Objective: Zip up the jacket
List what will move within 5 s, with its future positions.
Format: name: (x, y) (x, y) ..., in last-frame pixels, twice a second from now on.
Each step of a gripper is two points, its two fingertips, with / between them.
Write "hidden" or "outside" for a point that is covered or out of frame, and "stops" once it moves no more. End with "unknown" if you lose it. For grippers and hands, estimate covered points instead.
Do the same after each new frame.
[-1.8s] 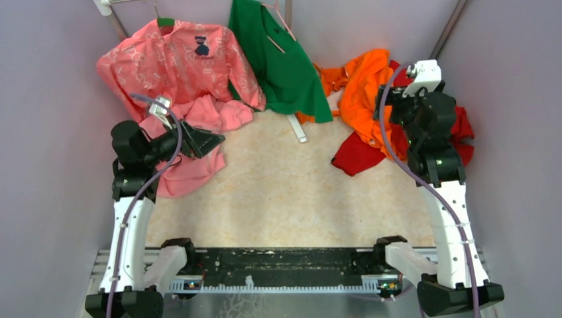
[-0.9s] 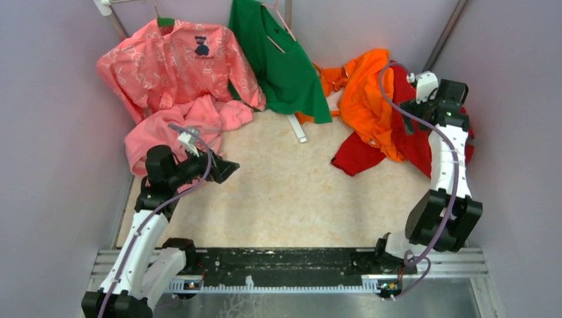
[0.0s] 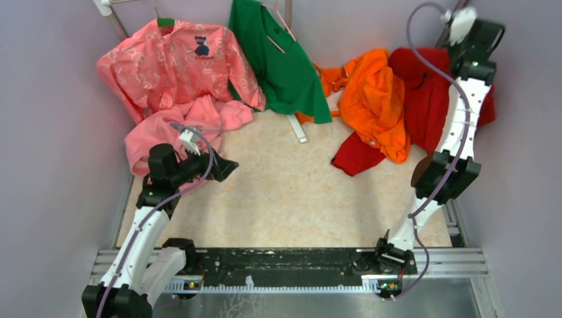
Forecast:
red jacket with black lining: (424, 110) (422, 109) (415, 121) (415, 126) (414, 131) (410, 133) (389, 127) (365, 140) (339, 180) (339, 179) (341, 164)
orange jacket: (366, 100) (364, 104) (363, 105) (363, 103) (363, 101) (363, 99) (362, 98) (360, 95) (359, 90) (359, 90) (361, 95)
robot's left gripper: (221, 157)/(237, 163) (221, 157)/(237, 163) (221, 157)/(237, 163) (221, 158)/(237, 163) (221, 159)/(237, 164) (228, 160)/(242, 165) (264, 164)/(272, 180) (242, 152)/(255, 175) (249, 160)/(261, 178) (309, 163)/(317, 187) (316, 169)/(316, 169)
robot's right gripper: (463, 61)/(463, 61) (467, 68)/(467, 68) (441, 85)/(467, 79) (400, 73)/(426, 60) (407, 133)/(429, 125) (458, 82)/(458, 82) outside (318, 96)/(318, 96) (316, 140)/(330, 124) (391, 170)/(398, 146) (385, 155)/(385, 155)

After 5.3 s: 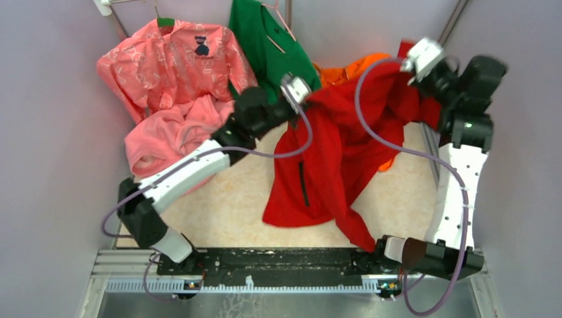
red jacket with black lining: (344, 144) (338, 107) (315, 131) (303, 154) (336, 147) (335, 150) (304, 170) stops
orange jacket: (364, 102) (367, 106) (368, 107) (368, 107) (368, 107) (368, 107) (368, 107) (368, 107) (366, 108) (366, 108) (378, 96)
robot's left gripper: (314, 99)/(314, 99) (261, 31)/(261, 31) (262, 21)/(262, 21) (269, 84)/(269, 84) (364, 73)/(364, 73) (310, 82)/(311, 83) (221, 93)/(236, 88) (212, 109)/(231, 115) (225, 145)/(242, 154) stops
robot's right gripper: (414, 64)/(414, 64) outside (368, 18)/(368, 18) (303, 84)/(303, 84) (358, 35)/(358, 35) (313, 52)/(313, 52) (255, 104)/(255, 104) (272, 130)/(281, 114) (347, 96)/(369, 92) (348, 123)/(361, 124) (418, 98)/(418, 98)

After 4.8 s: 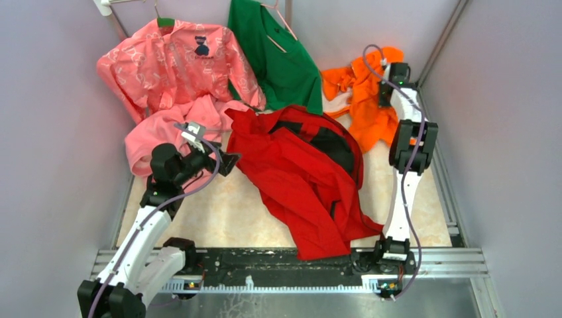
red jacket with black lining: (303, 174) (303, 174) (303, 174) (303, 174) (301, 172) (295, 176) (296, 176) (296, 176) (295, 175) (285, 168) (275, 158)
orange jacket: (370, 97) (394, 92) (400, 96) stops
robot's left gripper: (222, 144)/(240, 154) (227, 146)/(243, 156) (257, 169)/(266, 165) (262, 177)/(277, 165) (245, 147)/(246, 146) (241, 87)/(242, 87) (249, 139)/(261, 134) (276, 162)/(292, 152) (284, 162)/(298, 154) (257, 137)/(257, 137) (229, 104)/(229, 104)
robot's right gripper: (383, 106)/(383, 106) (416, 97)/(441, 93) (358, 128)/(374, 113) (342, 147)/(355, 141) (341, 141)/(341, 141) (326, 158)/(326, 158) (330, 158)/(331, 158) (332, 159)/(332, 159) (332, 159)/(333, 159) (338, 156)/(338, 156) (349, 143)/(349, 143)

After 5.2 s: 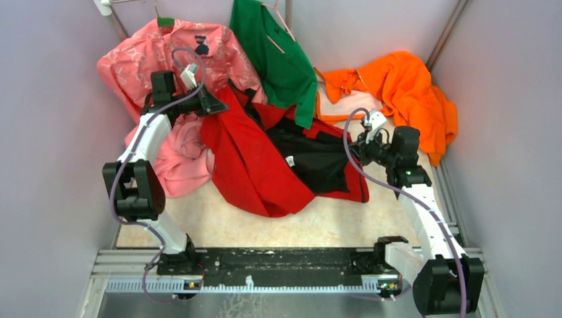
red jacket with black lining: (272, 155) (271, 162) (271, 164) (272, 164) (272, 164) (272, 165) (273, 167) (274, 168) (273, 169) (276, 169) (287, 173)
robot's left gripper: (227, 107)/(228, 107) (207, 140)/(214, 136) (213, 134)/(224, 134) (259, 156)/(267, 163) (243, 160)/(259, 161) (238, 156)/(252, 152) (239, 162)/(242, 161) (220, 133)/(237, 133) (226, 110)/(245, 114) (236, 122)/(238, 123) (238, 143)/(242, 145)
robot's right gripper: (347, 145)/(347, 145) (324, 167)/(324, 167) (321, 194)/(323, 181) (328, 180)/(334, 161) (310, 195)/(310, 178) (288, 204)/(288, 204) (275, 233)/(274, 229) (290, 185)/(287, 163) (280, 136)/(279, 117) (282, 119)/(282, 119) (309, 113)/(309, 113)

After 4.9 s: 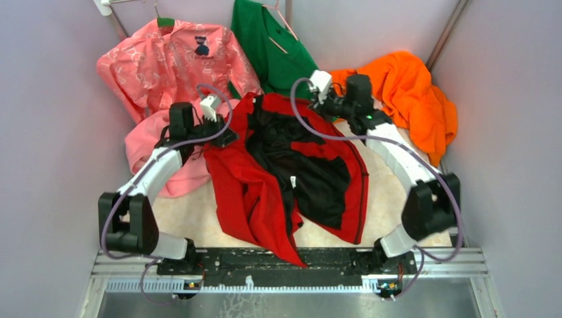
red jacket with black lining: (284, 171) (288, 175) (290, 173) (291, 167) (289, 162) (287, 136) (296, 102) (289, 111) (280, 129) (277, 148) (276, 149)
robot's left gripper: (238, 136)/(239, 136) (221, 121)/(239, 130) (237, 114)/(255, 126) (237, 103)/(249, 110) (243, 92)/(243, 92) (234, 47)/(234, 47) (233, 9)/(233, 9) outside (242, 27)/(242, 27) (232, 49)/(232, 49) (227, 51)/(228, 50)
robot's right gripper: (306, 106)/(306, 106) (306, 126)/(306, 126) (310, 112)/(310, 112) (316, 96)/(316, 96) (321, 91)/(321, 91) (332, 56)/(332, 56) (364, 25)/(364, 25) (375, 23)/(375, 23) (323, 92)/(323, 92) (301, 104)/(301, 104) (297, 107)/(297, 107)

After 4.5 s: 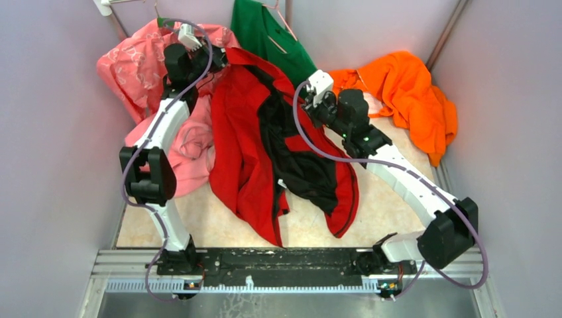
robot's left gripper: (232, 50)/(232, 50) (227, 51)/(228, 50) (217, 68)/(230, 64) (237, 130)/(247, 132) (266, 168)/(273, 175) (279, 180)/(285, 185) (290, 180)/(295, 182) (299, 186)/(305, 188) (318, 190)/(323, 191) (326, 190)/(329, 191) (328, 192)/(328, 192)
robot's right gripper: (301, 104)/(301, 104) (297, 107)/(297, 107) (294, 109)/(294, 109) (283, 122)/(287, 118) (313, 143)/(324, 124) (327, 176)/(338, 156) (334, 167)/(334, 166) (322, 169)/(322, 169) (318, 169)/(318, 169) stops

